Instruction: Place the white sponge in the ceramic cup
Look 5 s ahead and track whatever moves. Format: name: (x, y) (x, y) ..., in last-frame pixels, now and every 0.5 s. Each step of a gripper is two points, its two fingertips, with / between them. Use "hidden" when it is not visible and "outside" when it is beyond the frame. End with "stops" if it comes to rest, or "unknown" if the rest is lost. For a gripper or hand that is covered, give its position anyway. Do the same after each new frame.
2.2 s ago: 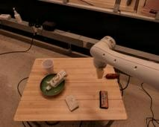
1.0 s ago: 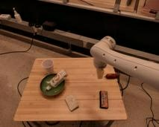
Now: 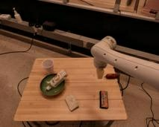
white sponge: (72, 103) (72, 103) (72, 103) (72, 103) (72, 103) (72, 103) (71, 103) (70, 102) (72, 100) (80, 92) (93, 82)
robot's right gripper: (99, 78)/(96, 62) (94, 84)/(90, 68) (96, 94)/(88, 79) (95, 95)/(87, 79) (89, 101)/(80, 85) (83, 105)/(75, 90) (77, 106)/(69, 92) (75, 109)/(66, 95) (73, 105)/(69, 97) (80, 91)/(79, 90) (96, 82)/(95, 81)

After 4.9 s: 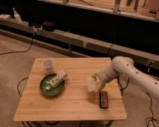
white sponge: (92, 85) (89, 71) (76, 62) (65, 60) (60, 58) (55, 56) (50, 56) (48, 58) (48, 58) (50, 59) (61, 63)
robot's right gripper: (93, 84)/(93, 83) (92, 69)/(92, 68) (77, 63)/(77, 62) (63, 59)/(63, 58) (58, 57)/(58, 56) (58, 58)/(57, 57) (52, 57)/(52, 56) (51, 62)/(48, 54) (52, 63)/(49, 51) (51, 63)/(48, 50) (51, 64)/(46, 51)

